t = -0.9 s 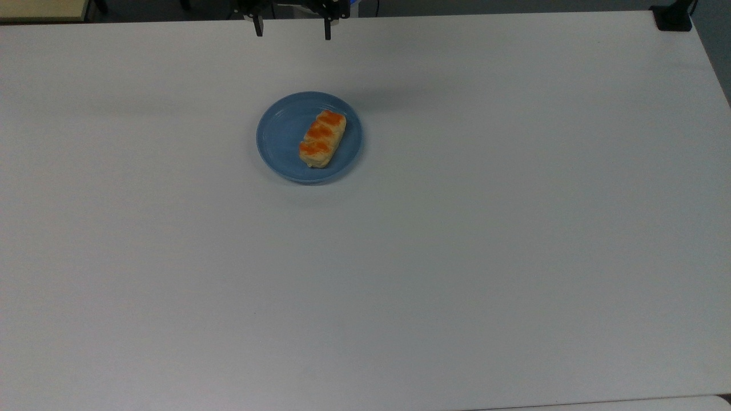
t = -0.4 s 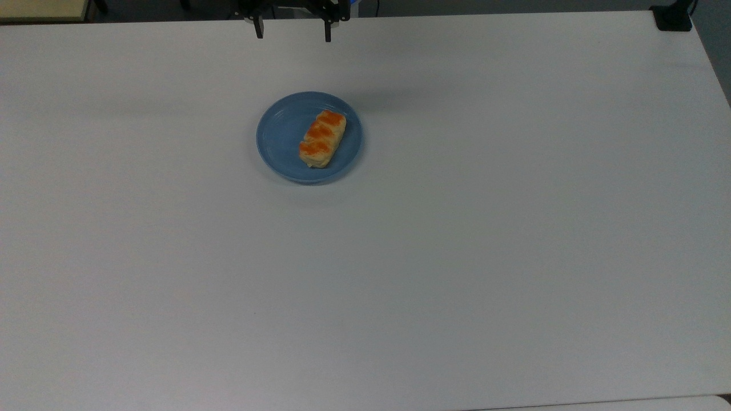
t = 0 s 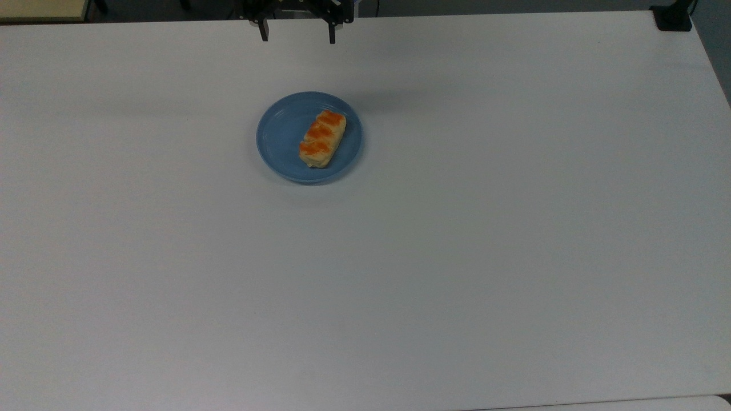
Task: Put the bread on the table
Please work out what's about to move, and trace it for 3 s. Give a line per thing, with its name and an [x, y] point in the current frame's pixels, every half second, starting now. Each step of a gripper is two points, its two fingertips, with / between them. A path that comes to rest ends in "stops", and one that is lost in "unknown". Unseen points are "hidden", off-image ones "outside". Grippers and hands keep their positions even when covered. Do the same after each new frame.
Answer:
golden bread loaf: [322, 138] [322, 138] [322, 138] [322, 137] [249, 122] [179, 131] [168, 137]
robot gripper: [265, 41]/[332, 43] [283, 94]/[341, 97] [293, 129]/[345, 135] [306, 133]/[338, 139] [236, 117]/[264, 122] [164, 128]/[197, 134] [137, 124]/[189, 128]

